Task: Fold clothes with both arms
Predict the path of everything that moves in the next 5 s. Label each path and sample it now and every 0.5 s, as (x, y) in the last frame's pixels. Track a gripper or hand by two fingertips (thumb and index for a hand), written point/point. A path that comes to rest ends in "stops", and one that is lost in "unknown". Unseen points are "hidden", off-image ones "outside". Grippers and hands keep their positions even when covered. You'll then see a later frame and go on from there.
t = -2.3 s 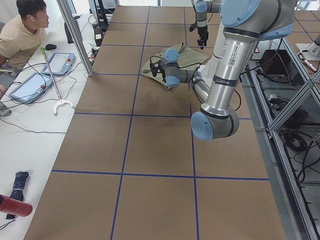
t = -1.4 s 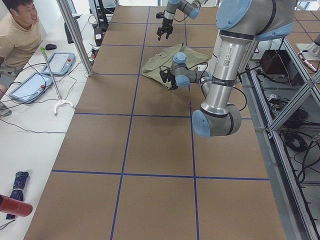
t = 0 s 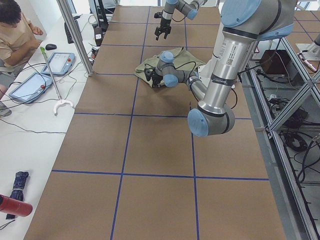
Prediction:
olive green shirt: (169, 65) (158, 70) (147, 74) (142, 76) stops
hand on the left: outside outside (38, 34)/(42, 37) (38, 34)/(43, 38) (39, 35)/(43, 39) (39, 36)/(44, 40) (37, 33)/(40, 33) (34, 27)/(34, 24) (32, 24)/(30, 18) stops
hand on the right: (39, 31)/(43, 34) (40, 30)/(45, 32) (41, 29)/(46, 31) (42, 30)/(47, 31) (43, 31)/(48, 31) stops
robot's left gripper: (153, 87)/(153, 87) (119, 81)/(119, 81) (108, 79)/(108, 77) (117, 77)/(115, 70) (126, 80)/(124, 72) (126, 81)/(125, 73) (126, 80)/(124, 73) (126, 79)/(125, 71) (128, 77)/(127, 69) stops
robot's right gripper: (157, 41)/(164, 39) (154, 42)/(161, 42) (153, 42)/(160, 42) (159, 51)/(165, 48) (168, 66)/(169, 60) (168, 70)/(168, 63) (168, 59)/(166, 52) (169, 54)/(167, 47) (162, 60)/(164, 54) (164, 64)/(170, 60) (168, 67)/(174, 64)

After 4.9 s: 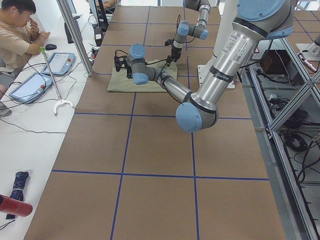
hand on the left: (32, 24)/(30, 18) (32, 24)/(30, 18) (32, 24)/(30, 19) (32, 29)/(29, 24) (31, 33)/(28, 30) outside outside (36, 35)/(39, 38) stops
robot's left gripper: (128, 77)/(126, 69) (128, 77)/(126, 69) (128, 76)/(126, 68) (128, 76)/(127, 68) (128, 76)/(127, 68) (129, 76)/(127, 68) (144, 77)/(141, 69) (170, 82)/(166, 75) (181, 87)/(178, 81) (181, 90)/(177, 84) (180, 90)/(177, 86)
robot's right gripper: (168, 66)/(174, 64) (169, 67)/(174, 64) (170, 67)/(174, 65) (170, 67)/(174, 65) (173, 65)/(173, 65) (173, 64)/(173, 64) (173, 62)/(174, 62) stops

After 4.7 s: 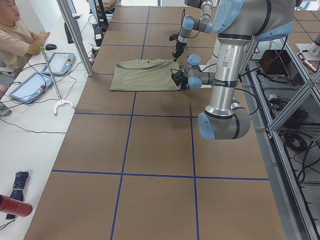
robot's left gripper: (180, 91)/(177, 85) (179, 89)/(178, 87) (179, 81)/(179, 81) (182, 62)/(182, 61) (154, 64)/(154, 64) (136, 72)/(136, 72) (132, 80)/(132, 80) (121, 88)/(120, 82) (116, 95)/(117, 88) (114, 102)/(117, 95) (110, 104)/(113, 97)
robot's right gripper: (175, 62)/(175, 61) (175, 62)/(175, 61) (176, 60)/(176, 60) (178, 48)/(179, 48) (155, 47)/(156, 47) (140, 53)/(141, 53) (133, 59)/(134, 59) (125, 55)/(129, 53) (124, 40)/(128, 37) (131, 41)/(133, 40) (141, 58)/(141, 58)

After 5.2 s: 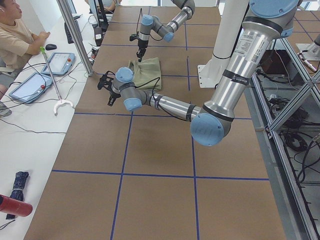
robot's left gripper: (110, 104)/(113, 97) (110, 104)/(114, 97) (110, 105)/(113, 97) (110, 107)/(114, 99) (112, 114)/(115, 107) (107, 132)/(112, 124) (113, 140)/(121, 127) (131, 151)/(138, 137) (134, 153)/(140, 138) (131, 149)/(138, 134) (132, 157)/(138, 142)
robot's right gripper: (140, 62)/(140, 62) (136, 67)/(136, 67) (127, 64)/(127, 64) (119, 51)/(119, 51) (129, 35)/(129, 35) (139, 17)/(139, 17) (147, 14)/(147, 13) (148, 14)/(148, 11) (149, 13)/(150, 9) (152, 14)/(152, 10) (155, 15)/(156, 11)

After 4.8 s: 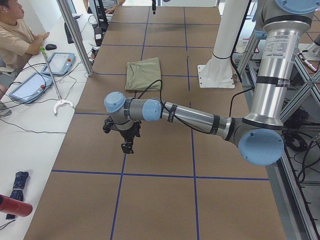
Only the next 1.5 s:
robot's left gripper: (132, 153)/(138, 138) (130, 166)/(135, 150) (129, 174)/(133, 157) (126, 172)/(131, 155)

